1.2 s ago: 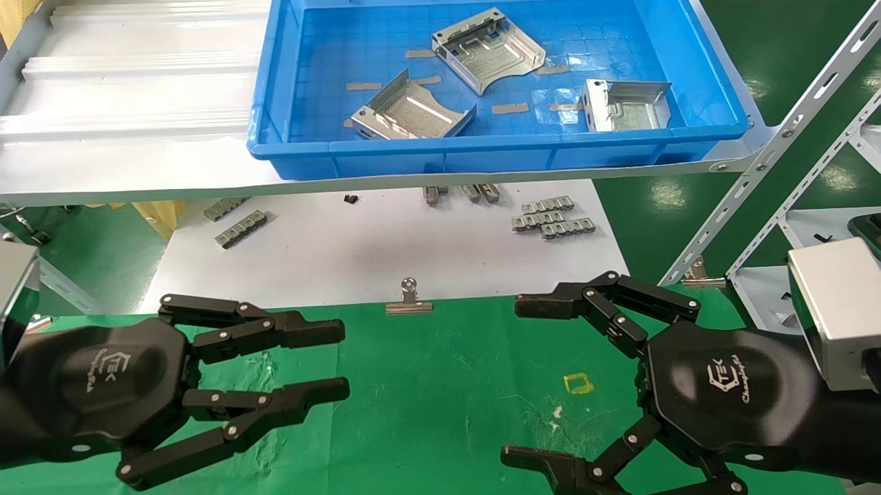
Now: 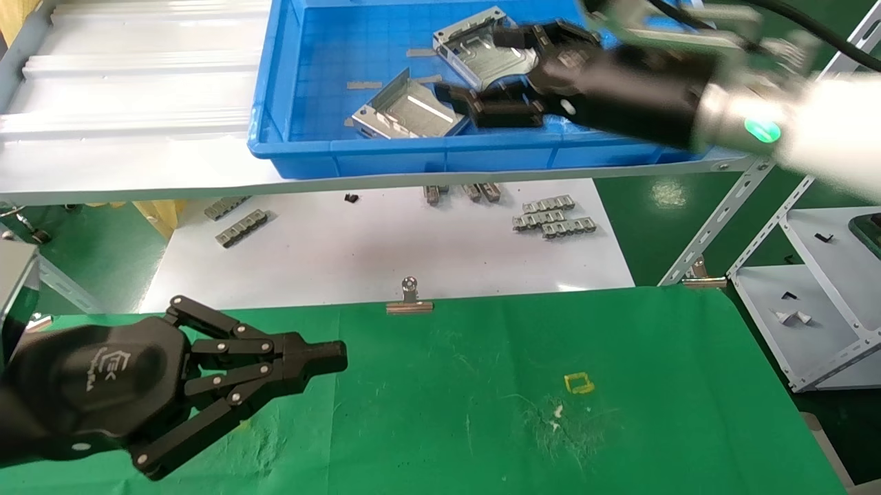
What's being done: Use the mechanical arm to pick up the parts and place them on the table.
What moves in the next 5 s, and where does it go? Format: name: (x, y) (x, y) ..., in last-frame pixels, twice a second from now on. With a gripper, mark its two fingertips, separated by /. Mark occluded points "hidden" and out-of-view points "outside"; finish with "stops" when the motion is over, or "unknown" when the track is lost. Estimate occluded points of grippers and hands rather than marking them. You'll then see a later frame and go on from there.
silver metal bracket: (487, 51) (487, 51) (487, 51) (486, 51) (485, 40) (480, 70) (469, 188) (531, 334) (570, 395) (584, 379) (584, 364)
robot's left gripper: (348, 364)/(348, 358) (348, 364)/(348, 358) (348, 364)/(348, 358) (348, 364)/(348, 358) (348, 364)/(348, 358) (348, 366)/(348, 357) (346, 381)/(346, 343) (335, 412)/(336, 319) (323, 432)/(326, 306) stops
robot's right gripper: (446, 119)/(486, 76) (432, 88)/(473, 56) (441, 89)/(474, 67) (442, 85)/(457, 76) (449, 74)/(453, 72) (450, 74)/(452, 71) (486, 240)/(486, 236) (563, 440)/(561, 436) (590, 455)/(589, 452) (599, 429)/(598, 425) (592, 416)/(591, 413)

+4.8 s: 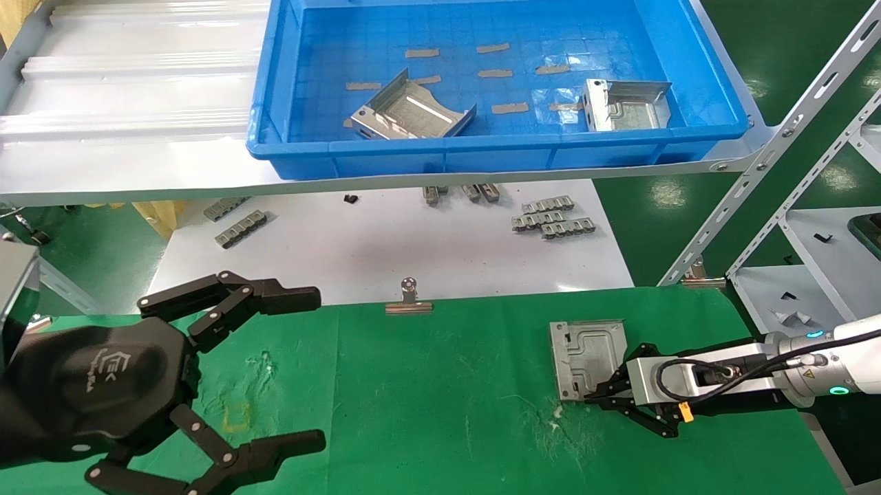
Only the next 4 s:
robot's right gripper: (595, 414)/(594, 411) (593, 417)/(592, 412) (575, 379)/(572, 358) (567, 364)/(566, 316) (546, 384)/(547, 318) (514, 396)/(519, 321) (505, 408)/(511, 321) (513, 442)/(517, 333) (521, 482)/(522, 351)

